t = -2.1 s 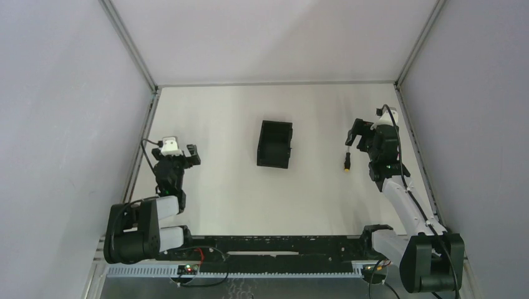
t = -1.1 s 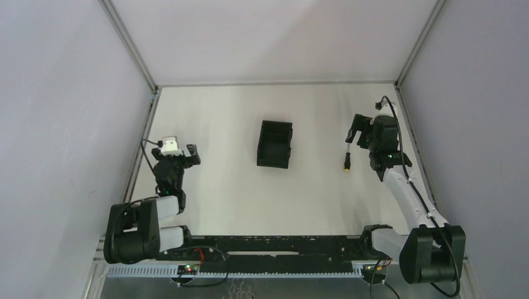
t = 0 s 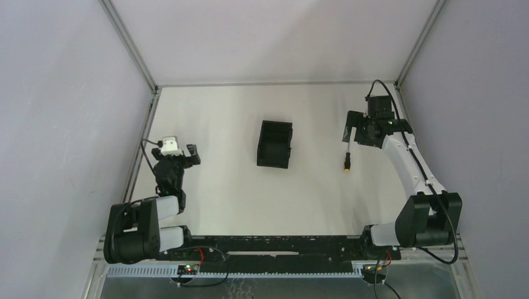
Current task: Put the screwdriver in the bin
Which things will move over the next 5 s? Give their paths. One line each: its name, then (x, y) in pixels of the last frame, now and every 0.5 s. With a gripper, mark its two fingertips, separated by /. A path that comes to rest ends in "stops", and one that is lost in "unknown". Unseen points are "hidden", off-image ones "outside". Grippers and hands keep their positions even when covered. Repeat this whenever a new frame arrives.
black and yellow screwdriver: (348, 155) (348, 155) (348, 155) (348, 155) (348, 155) (348, 155) (348, 155) (347, 155) (346, 155) (345, 152) (343, 142)
right gripper: (345, 140)/(372, 145) (341, 152)/(366, 155) (338, 161)/(360, 162) (338, 163)/(357, 164) (340, 164)/(354, 165) (343, 164)/(351, 165) (345, 165)/(350, 165) (344, 165)/(350, 165) (343, 165)/(349, 165) (342, 162)/(348, 162) (340, 153)/(346, 153)

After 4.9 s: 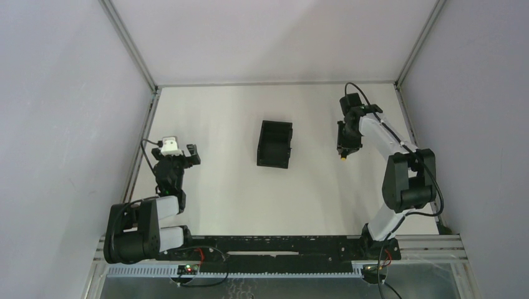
black and yellow screwdriver: (344, 144) (339, 127) (325, 122) (311, 118) (296, 119) (285, 124) (280, 125) (277, 129) (274, 135) (274, 140) (274, 142)
right gripper: (341, 154)/(346, 154) (336, 139)/(341, 139) (322, 133)/(328, 133) (307, 130)/(313, 130) (292, 130)/(298, 130) (281, 135)/(288, 135) (277, 137)/(284, 137) (273, 140)/(280, 140) (272, 146)/(278, 146) (271, 151)/(277, 151) (272, 153)/(277, 153)

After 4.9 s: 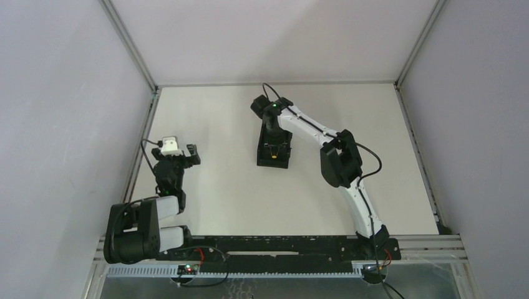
right gripper: (271, 153)/(277, 153) (275, 154)/(281, 153) (275, 155)/(281, 153) (274, 155)/(282, 153) (268, 155)/(286, 151) (264, 151)/(288, 147) (261, 143)/(287, 141) (273, 128)/(302, 126) (307, 133)/(337, 133) (324, 143)/(353, 144) (330, 151)/(359, 153)

